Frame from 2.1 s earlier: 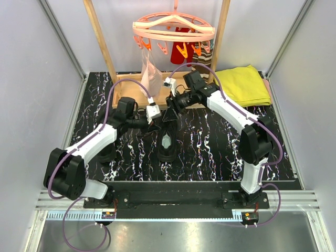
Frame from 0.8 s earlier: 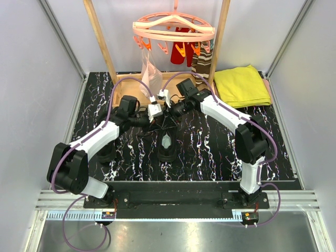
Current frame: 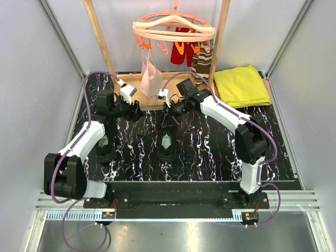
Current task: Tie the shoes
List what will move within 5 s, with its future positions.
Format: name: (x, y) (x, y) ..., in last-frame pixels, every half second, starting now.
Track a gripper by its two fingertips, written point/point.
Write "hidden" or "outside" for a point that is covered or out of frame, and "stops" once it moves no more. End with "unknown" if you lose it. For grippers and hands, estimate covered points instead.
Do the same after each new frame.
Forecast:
robot's left gripper: (136, 109)/(144, 113) (141, 120)/(150, 120) (141, 124)/(148, 122) (144, 121)/(150, 120) (147, 122)/(152, 121) (144, 126)/(144, 126) (134, 123)/(134, 123) (133, 134)/(133, 134) (166, 152)/(166, 152) (188, 140)/(187, 146) (153, 112)/(156, 117)

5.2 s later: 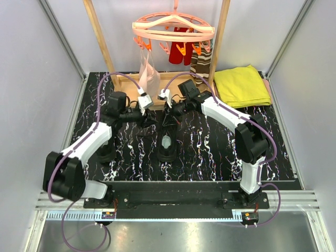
robot's left gripper: (156, 117)/(158, 121) (160, 118)/(162, 123) (162, 123)/(162, 123) (162, 121)/(162, 121) (162, 120)/(162, 120) (162, 120)/(162, 120) (162, 118)/(162, 118) (162, 118)/(162, 118) (162, 118)/(162, 118) (161, 121)/(161, 121) (151, 117)/(153, 119)
robot's right gripper: (164, 125)/(164, 125) (164, 124)/(164, 124) (163, 124)/(163, 124) (163, 127)/(165, 118) (164, 128)/(168, 117) (166, 134)/(171, 122) (162, 132)/(167, 120) (165, 127)/(167, 123) (167, 124)/(167, 124) (168, 122)/(168, 122) (167, 126)/(167, 126)

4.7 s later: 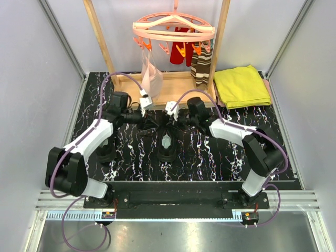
robot's left gripper: (158, 124)/(158, 125) (154, 110)/(155, 112) (162, 113)/(163, 114) (163, 120)/(164, 121) (164, 122)/(165, 123) (165, 123)/(166, 124) (165, 122)/(166, 124) (165, 123)/(167, 124) (166, 124)/(166, 124) (165, 120)/(165, 120) (164, 120)/(164, 120)
robot's right gripper: (168, 124)/(168, 124) (166, 125)/(166, 125) (166, 124)/(166, 124) (166, 123)/(166, 123) (166, 123)/(166, 123) (166, 124)/(166, 124) (166, 124)/(166, 124) (166, 124)/(166, 124) (167, 124)/(167, 124) (167, 126)/(168, 118) (170, 122)/(173, 111)

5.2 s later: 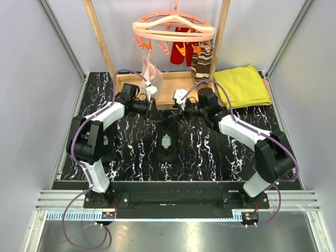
robot's left gripper: (164, 120)/(164, 120) (164, 120)/(164, 120) (164, 120)/(164, 120) (164, 120)/(164, 120) (159, 120)/(159, 120) (153, 118)/(153, 118) (154, 115)/(157, 117) (156, 120)/(160, 119) (159, 119)/(159, 119) (154, 119)/(154, 119) (148, 118)/(148, 118)
robot's right gripper: (169, 117)/(172, 108) (167, 125)/(168, 117) (165, 122)/(166, 118) (167, 124)/(167, 124) (172, 130)/(172, 130) (175, 134)/(175, 134) (175, 134)/(175, 134) (175, 134)/(175, 134) (176, 134)/(176, 134) (180, 131)/(180, 131) (186, 132)/(186, 132)

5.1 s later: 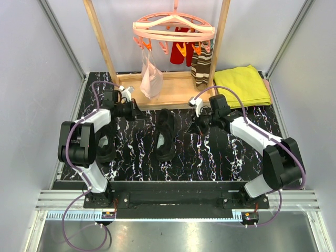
robot's left gripper: (146, 117)/(146, 117) (152, 119)/(152, 119) (154, 119)/(154, 119) (154, 119)/(154, 119) (154, 119)/(154, 119) (153, 118)/(153, 118) (153, 118)/(153, 118) (151, 118)/(151, 118) (150, 118)/(150, 118) (148, 118)/(148, 118) (146, 118)/(146, 118)
robot's right gripper: (188, 132)/(188, 132) (185, 131)/(187, 128) (173, 127)/(176, 120) (168, 136)/(168, 127) (173, 134)/(173, 134) (175, 132)/(175, 132) (180, 130)/(180, 130) (182, 130)/(182, 130) (185, 127)/(185, 127) (186, 128)/(186, 128) (192, 131)/(192, 131)

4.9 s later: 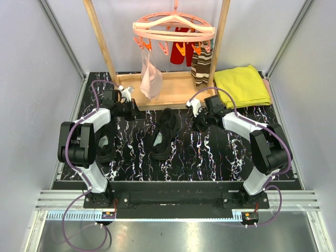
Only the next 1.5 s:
robot's left gripper: (145, 118)/(145, 118) (151, 120)/(154, 120) (134, 107)/(146, 111) (113, 119)/(129, 122)
robot's right gripper: (192, 130)/(192, 130) (182, 128)/(189, 121) (190, 121)/(200, 116) (215, 116)/(228, 115)

